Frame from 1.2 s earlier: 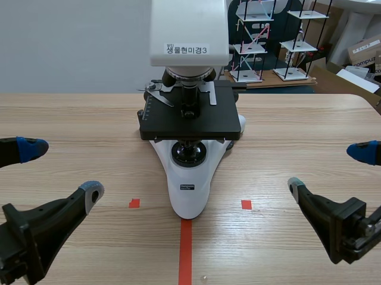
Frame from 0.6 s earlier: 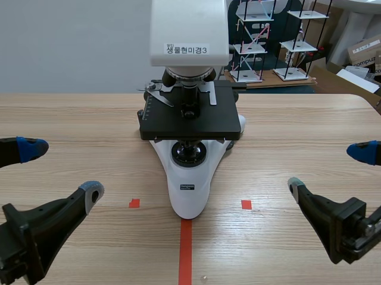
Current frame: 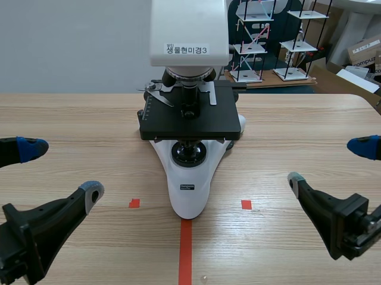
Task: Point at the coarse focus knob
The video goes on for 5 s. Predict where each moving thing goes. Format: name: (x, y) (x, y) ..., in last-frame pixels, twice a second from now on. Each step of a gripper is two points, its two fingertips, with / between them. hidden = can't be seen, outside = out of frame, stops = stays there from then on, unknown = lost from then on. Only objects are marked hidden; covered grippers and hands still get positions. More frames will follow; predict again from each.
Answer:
robot's right gripper: (292, 178)/(350, 146) (346, 127)/(356, 119) (341, 26)/(342, 25) outside outside (339, 8)/(339, 8) (307, 16)/(307, 15) (257, 37)/(257, 37) (246, 41)/(246, 41) stops

